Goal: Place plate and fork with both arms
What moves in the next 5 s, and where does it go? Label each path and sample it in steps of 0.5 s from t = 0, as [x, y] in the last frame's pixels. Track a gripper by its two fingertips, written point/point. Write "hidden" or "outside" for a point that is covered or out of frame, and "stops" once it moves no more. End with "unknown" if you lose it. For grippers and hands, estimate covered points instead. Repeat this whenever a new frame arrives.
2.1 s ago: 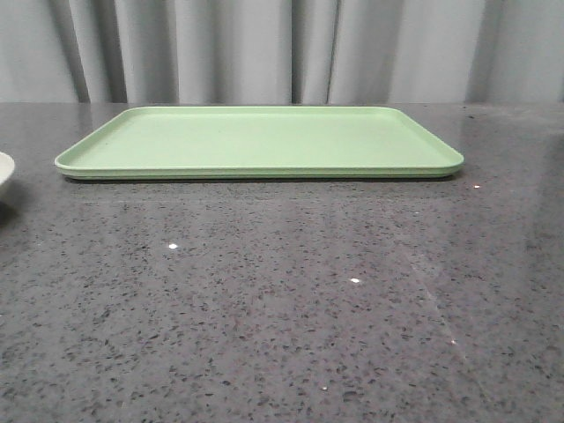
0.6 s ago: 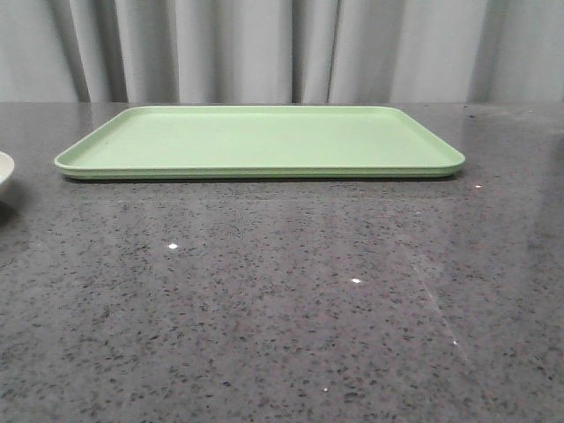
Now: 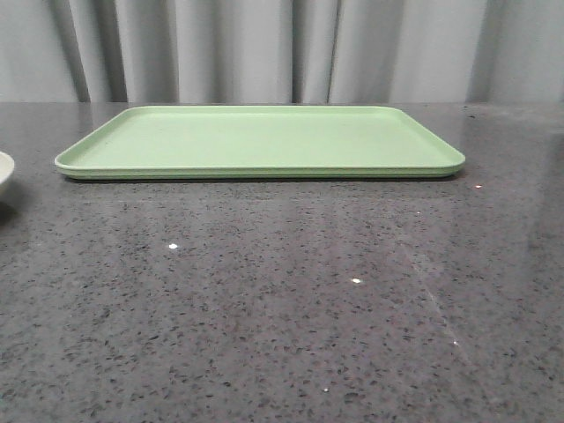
pale pink plate: [6, 174] [6, 174] [6, 174] [6, 174] [6, 174] [6, 174] [5, 172] [5, 167] [28, 159] [70, 60] [196, 57]
yellow fork: hidden hidden hidden hidden hidden hidden hidden hidden [11, 148] [56, 66] [223, 61]
light blue spoon: hidden hidden hidden hidden hidden hidden hidden hidden hidden [26, 50] [188, 55]
robot's left gripper: outside outside outside outside outside outside outside outside outside outside [97, 40]/[99, 39]

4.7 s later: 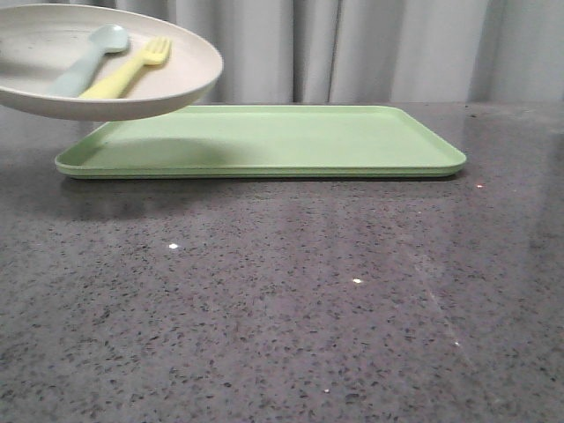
pale pink plate: [104, 63] [257, 54] [290, 90] [292, 107] [286, 120] [285, 125] [286, 128] stops
yellow fork: [126, 70] [288, 56] [315, 91] [315, 109] [309, 122] [309, 125] [311, 127] stops
light blue spoon: [89, 61] [255, 51] [284, 88] [285, 105] [278, 117] [278, 121] [280, 124] stops
robot's left gripper: outside [162, 42]/[165, 41] [208, 81]/[210, 80] [206, 94]/[209, 93] [201, 100]/[206, 98] [190, 106]/[217, 95] [135, 51]/[167, 43] [1, 18]/[40, 8] outside outside outside
robot's right gripper: outside outside outside outside outside outside outside outside outside [333, 14]/[375, 21] [301, 74]/[340, 78]

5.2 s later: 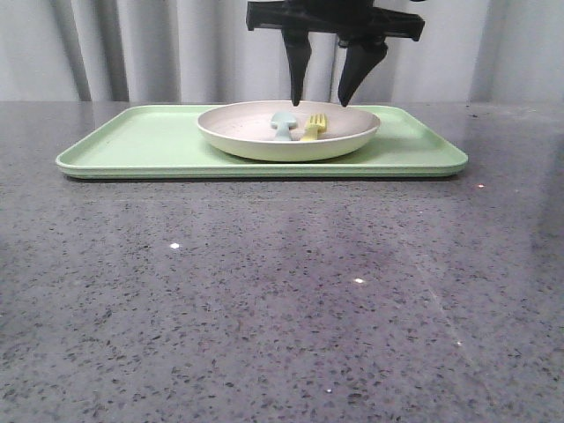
yellow fork: [313, 129] [313, 129] [315, 126] [316, 124] [318, 122] [355, 63] [417, 37] [403, 71] [397, 94] [387, 123] [378, 140]
robot's right gripper: [301, 94]/[340, 96] [301, 132]/[340, 133] [310, 136]/[328, 136] [314, 135]/[323, 135] [313, 126]/[322, 127] [354, 69]/[363, 70] [413, 45]/[421, 46] [398, 76]/[407, 78] [389, 111]/[397, 112] [388, 114]/[403, 117] [388, 111]/[406, 115]

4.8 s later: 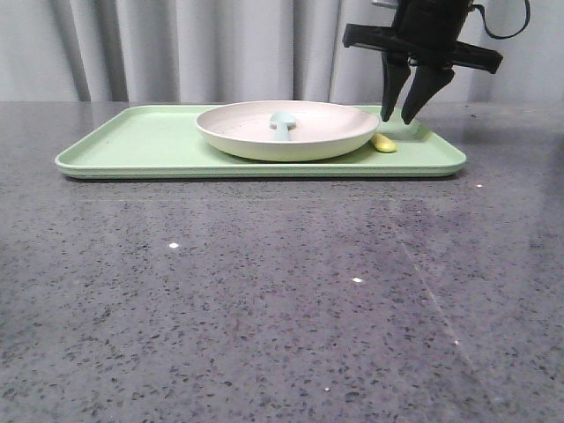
robot's right gripper: [386, 113]/[405, 117] [396, 53]/[415, 57] outside/[501, 1] outside outside stops

